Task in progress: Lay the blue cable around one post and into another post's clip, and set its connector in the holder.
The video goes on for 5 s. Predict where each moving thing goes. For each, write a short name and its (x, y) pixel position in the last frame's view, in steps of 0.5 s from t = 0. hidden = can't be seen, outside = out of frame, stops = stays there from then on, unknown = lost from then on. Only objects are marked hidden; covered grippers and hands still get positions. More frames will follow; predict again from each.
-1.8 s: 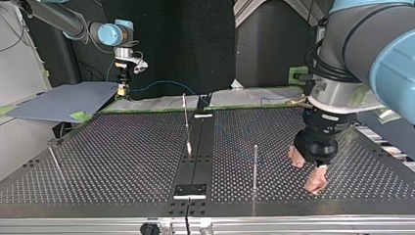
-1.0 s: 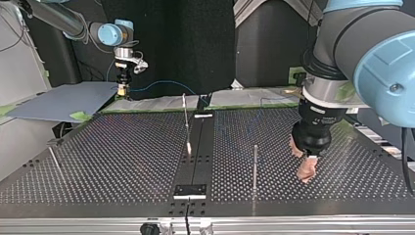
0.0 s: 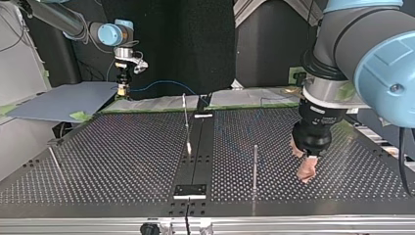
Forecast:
robot's left gripper: (303, 155) (295, 152) (275, 137) (242, 119) (217, 97) (202, 73) (211, 63) (215, 51) (221, 36) (212, 47) (202, 58)
robot's right gripper: (124, 91) (124, 91) (124, 90) (125, 90) (125, 89) (125, 89) (125, 89) (129, 88) stops

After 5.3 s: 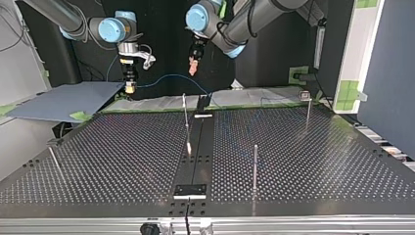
robot's left gripper: (193, 63) (184, 68) (186, 71) (186, 80) (186, 86) (189, 87) (190, 92) (191, 94) (199, 101) stops
robot's right gripper: (131, 88) (133, 88) (137, 90) (143, 88) (144, 88) (143, 90) (145, 91) (146, 93) (144, 98) (140, 101) (139, 101)

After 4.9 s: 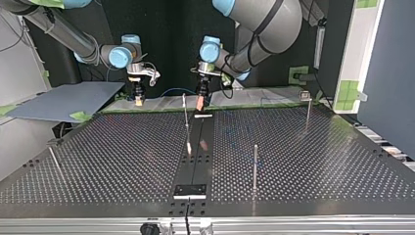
blue cable: (225, 120) (224, 120) (224, 120) (222, 120) (220, 120) (219, 120) (215, 121) (211, 121) (210, 121) (213, 120) (214, 119)
robot's left gripper: (200, 102) (202, 103) (202, 105) (203, 105) (202, 107) (202, 109) (204, 110) (202, 114) (202, 115) (201, 108) (200, 103)
robot's right gripper: (140, 101) (137, 101) (137, 101) (133, 102) (130, 102) (127, 103) (119, 103) (115, 104) (110, 104) (111, 103) (113, 103)

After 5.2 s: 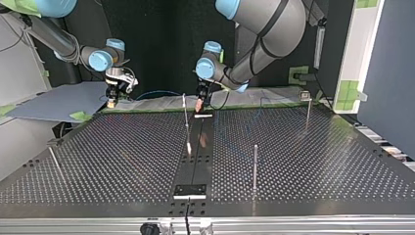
robot's left gripper: (200, 102) (204, 101) (202, 103) (201, 97) (197, 96) (193, 94) (185, 91) stops

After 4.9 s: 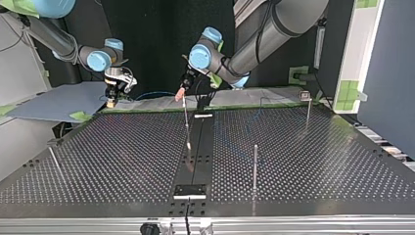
robot's left gripper: (182, 90) (186, 91) (193, 94) (213, 99) (232, 108) (238, 118) (257, 130) (253, 135) (260, 138) (260, 145) (257, 151)

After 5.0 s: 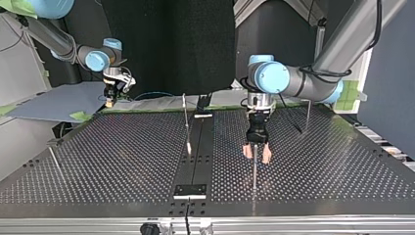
blue cable: (215, 119) (215, 119) (214, 119) (214, 119) (211, 121) (208, 123) (205, 125) (201, 127) (198, 130) stops
robot's left gripper: (257, 151) (265, 156) (269, 159) (269, 160) (268, 160) (266, 159) (266, 158) (267, 159) stops
robot's right gripper: (111, 102) (112, 102) (112, 102) (111, 102) (106, 102) (102, 107) (93, 118) (73, 128) (55, 134) (57, 131) (49, 131)

